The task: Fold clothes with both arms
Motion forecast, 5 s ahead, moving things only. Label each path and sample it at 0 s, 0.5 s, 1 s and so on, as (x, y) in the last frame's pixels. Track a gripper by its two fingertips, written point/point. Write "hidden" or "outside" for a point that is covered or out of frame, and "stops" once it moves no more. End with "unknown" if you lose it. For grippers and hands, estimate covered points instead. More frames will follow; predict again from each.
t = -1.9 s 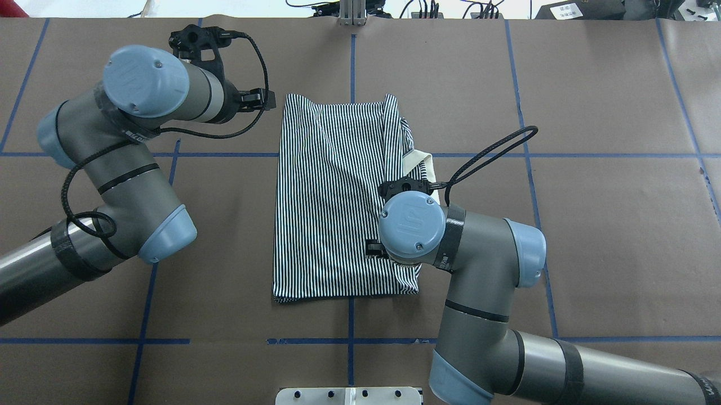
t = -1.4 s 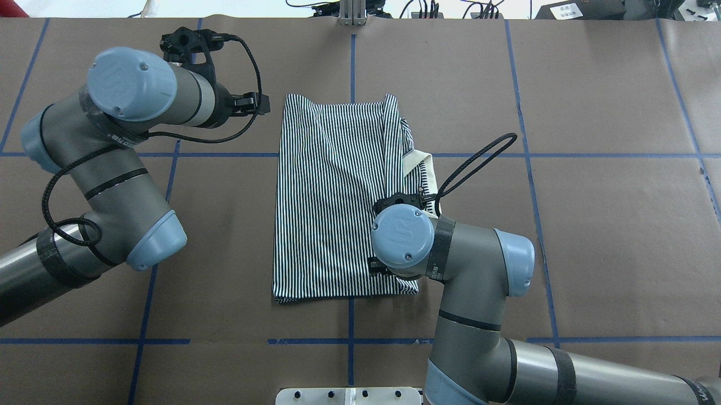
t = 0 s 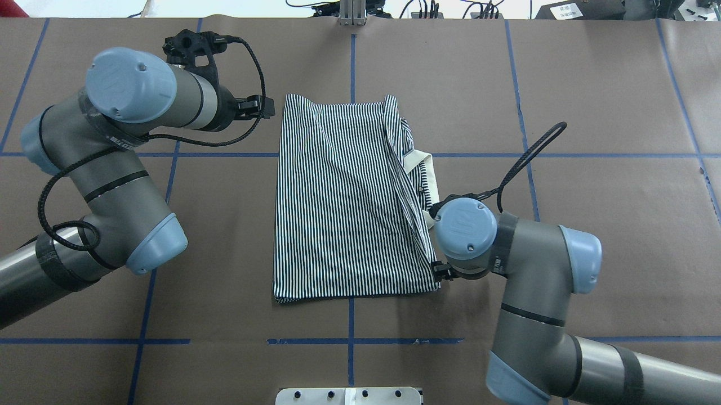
striped shirt: (351, 201) (351, 201) (351, 201) (351, 201) (351, 201) (363, 203) (373, 204) stops
robot's right gripper: (449, 275)/(491, 264) (451, 254)/(494, 243) (406, 214)/(446, 201) (405, 217)/(444, 204) (411, 221)/(450, 208) (442, 214)/(481, 201) (481, 198)/(520, 181) (429, 153)/(466, 137) (406, 139)/(443, 124) (398, 144)/(433, 128) (401, 152)/(436, 137)

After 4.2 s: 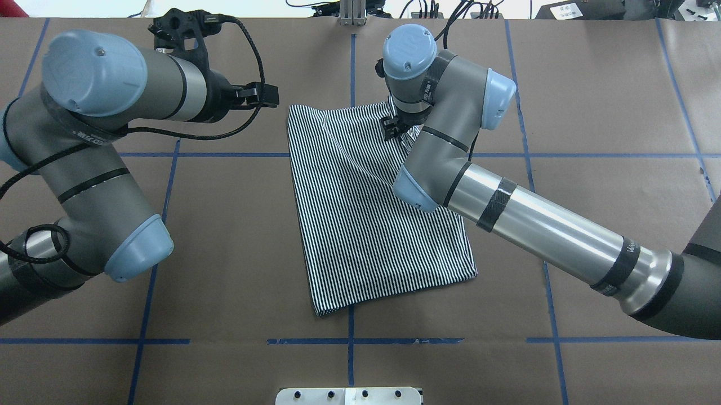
robot's left gripper: (227, 107)/(273, 102) (227, 106)/(273, 101) (228, 107)/(274, 102) (228, 106)/(274, 101) (228, 107)/(274, 101) (226, 108)/(271, 102) (224, 109)/(270, 104) (224, 109)/(270, 104) (226, 111)/(271, 106) (235, 144)/(279, 132) (267, 245)/(308, 224)
robot's right gripper: (402, 139)/(438, 123) (399, 149)/(434, 133) (403, 152)/(437, 137) (434, 132)/(469, 114) (476, 102)/(511, 86) (429, 92)/(465, 78) (393, 100)/(428, 87) (404, 110)/(438, 96) (428, 102)/(462, 87) (420, 99)/(456, 87) (437, 125)/(478, 118)

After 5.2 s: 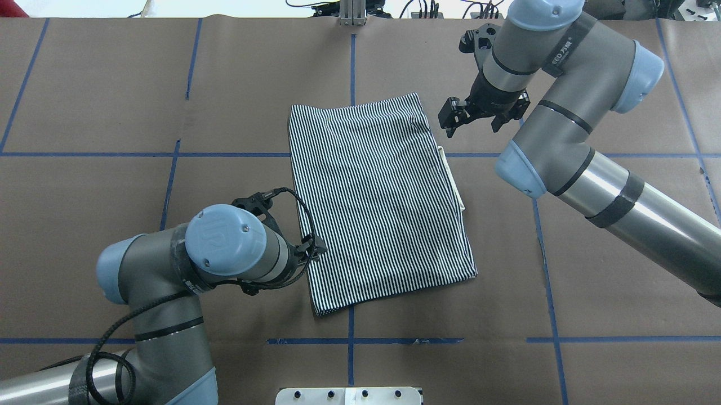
robot's left gripper: (274, 276)/(314, 253) (292, 305)/(328, 280) (301, 315)/(335, 290) (308, 315)/(338, 291) (316, 308)/(331, 296) (321, 301)/(322, 300) (304, 303)/(306, 303) stops
robot's right gripper: (448, 133)/(489, 128) (451, 139)/(494, 136) (450, 139)/(493, 137) (451, 140)/(493, 138) (452, 140)/(494, 138) (451, 141)/(493, 140) (435, 170)/(478, 179) (413, 229)/(453, 253) (401, 264)/(436, 294) (408, 270)/(441, 299) (410, 271)/(442, 299)

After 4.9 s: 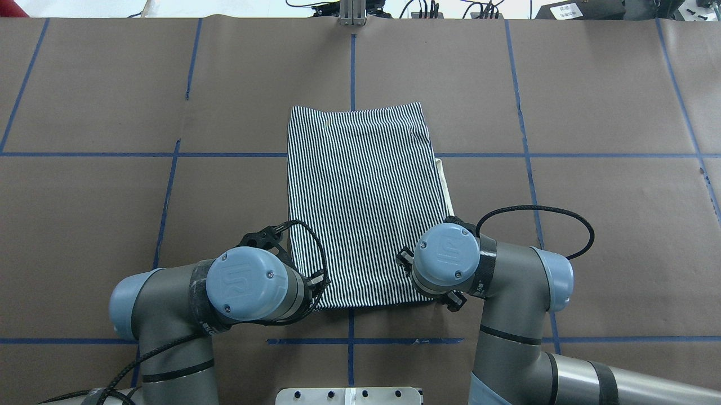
striped shirt: (368, 209) (368, 210) (367, 211) (364, 217) (359, 229) (354, 243) (354, 223) (353, 211) (352, 198) stops
robot's left gripper: (305, 300)/(306, 299) (305, 300)/(306, 299) (304, 299)/(305, 299) (303, 302)/(304, 301) (299, 338)/(300, 337) (296, 328)/(298, 327) (286, 271)/(287, 270) (291, 215)/(291, 214) (250, 125)/(267, 115) (222, 112)/(258, 95) (160, 91)/(201, 82)
robot's right gripper: (410, 271)/(442, 299) (413, 276)/(434, 294) (416, 283)/(419, 285) (408, 280)/(410, 282) (396, 302)/(398, 304) (393, 304)/(396, 306) (393, 255)/(395, 257) (381, 208)/(383, 210) (388, 120)/(403, 131) (403, 86)/(438, 105) (467, 86)/(509, 91)

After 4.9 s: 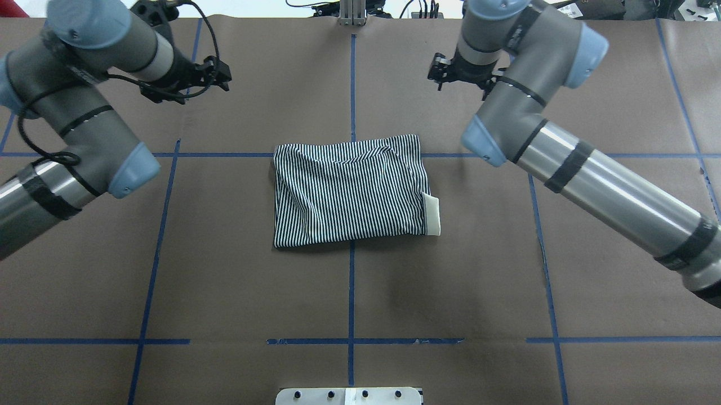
robot's left gripper: (176, 96)/(216, 85) (38, 59)/(85, 65) outside outside outside outside outside outside outside outside outside
robot's right gripper: (450, 87)/(490, 95) (603, 87)/(648, 82) outside outside outside outside stops

